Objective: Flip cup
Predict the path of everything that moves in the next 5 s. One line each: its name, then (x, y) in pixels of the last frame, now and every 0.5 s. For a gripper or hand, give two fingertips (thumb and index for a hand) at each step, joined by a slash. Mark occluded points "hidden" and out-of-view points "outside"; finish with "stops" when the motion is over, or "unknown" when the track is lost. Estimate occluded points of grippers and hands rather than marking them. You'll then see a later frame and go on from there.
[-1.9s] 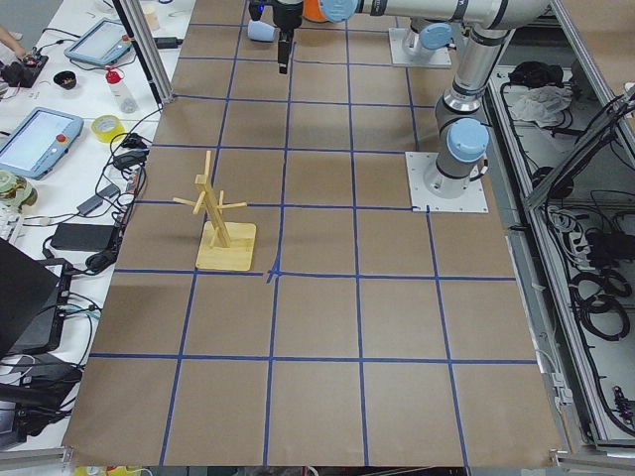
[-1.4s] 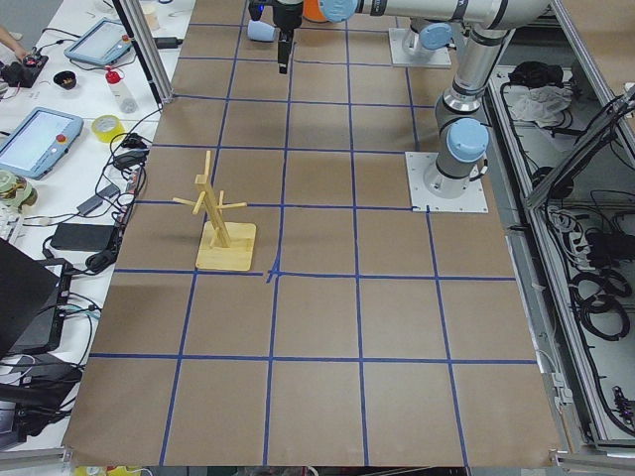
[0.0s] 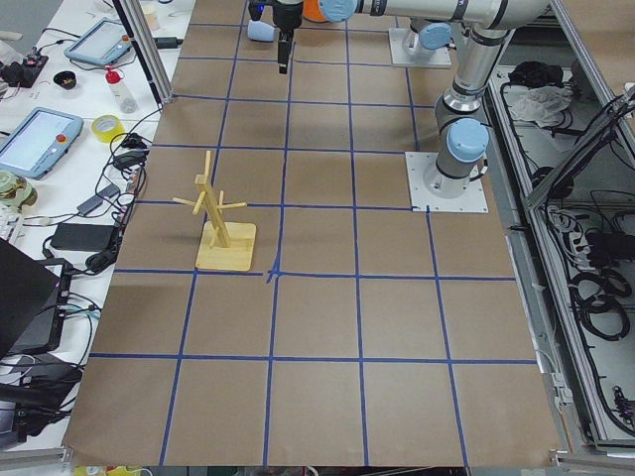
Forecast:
light blue cup: (261, 32) (261, 32) (261, 32) (261, 32) (261, 32) (261, 32) (261, 32) (258, 39) (253, 50) (248, 61) (254, 78)
human hand: (15, 34)/(22, 37) (17, 37)/(23, 40) (29, 52)/(28, 59) stops
robot's right gripper: outside outside outside (262, 7)/outside (255, 24)/(261, 11) (255, 34)/(261, 21) (256, 43)/(262, 30) (257, 41)/(261, 30) (253, 38)/(253, 27) (254, 64)/(242, 52) (265, 93)/(246, 88)

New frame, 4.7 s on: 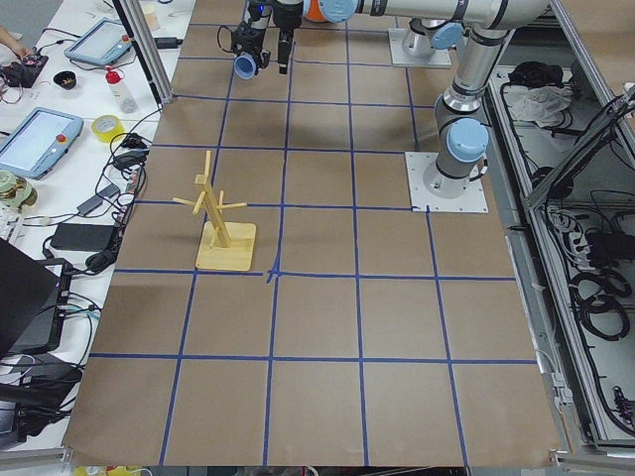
light blue cup: (246, 64) (259, 85) (268, 101) (272, 107) (275, 113) (275, 116) (275, 120) stops
robot's left gripper: (283, 74)/(286, 56) (283, 74)/(286, 56) (283, 74)/(286, 56) (283, 74)/(286, 56) (283, 74)/(286, 56) (283, 74)/(286, 56) (283, 74)/(286, 56) (284, 74)/(287, 56) (285, 79)/(288, 59) (285, 98)/(287, 73) (275, 116)/(278, 90)
robot's right gripper: (256, 74)/(240, 65) (270, 99)/(251, 96) (279, 111)/(260, 108) (283, 117)/(264, 115) (286, 120)/(267, 118) (287, 121)/(267, 120) (287, 119)/(264, 117) (286, 98)/(264, 91) (283, 52)/(271, 39) (284, 22)/(282, 8) (289, 12)/outside

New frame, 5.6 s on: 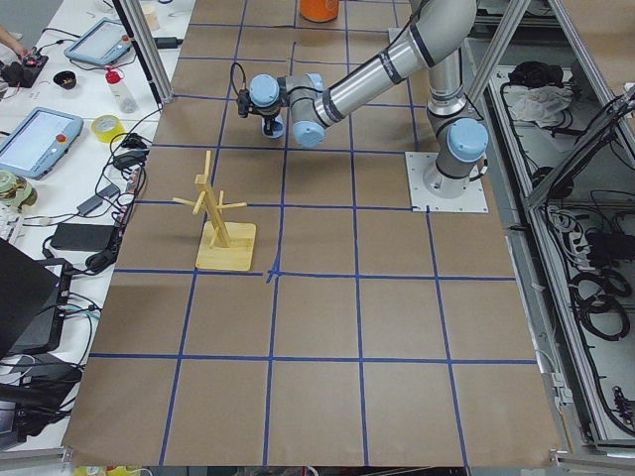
light blue cup: (273, 121) (272, 120) (271, 117) (264, 118) (253, 125) (242, 132) (239, 149) (236, 164) stops
human hand: (29, 52)/(27, 59) (29, 52)/(27, 59) (29, 52)/(27, 59) (26, 48)/(26, 54) (20, 41)/(24, 45) (15, 34)/(22, 37) stops
robot's left gripper: (271, 128)/(273, 104) (271, 126)/(271, 103) (270, 116)/(270, 101) (269, 104)/(269, 102) (259, 99)/(259, 98) (243, 121)/(243, 119) (238, 144)/(239, 143) (238, 152)/(239, 151) (236, 151)/(240, 140) (253, 119)/(260, 100) (283, 73)/(287, 55)

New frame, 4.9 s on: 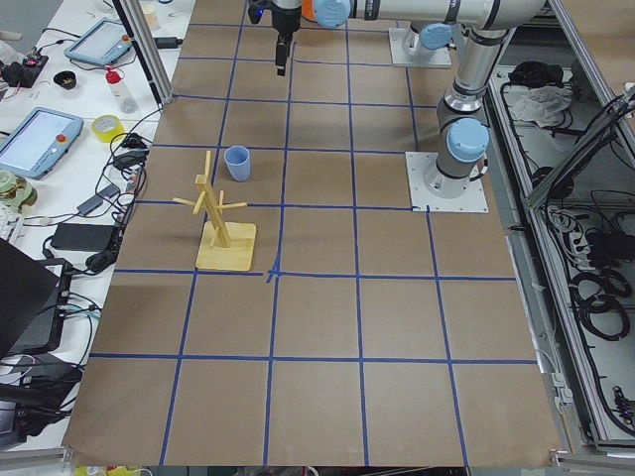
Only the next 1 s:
robot's left gripper: (281, 76)/(285, 58) (290, 66)/(294, 48) (289, 68)/(292, 50)

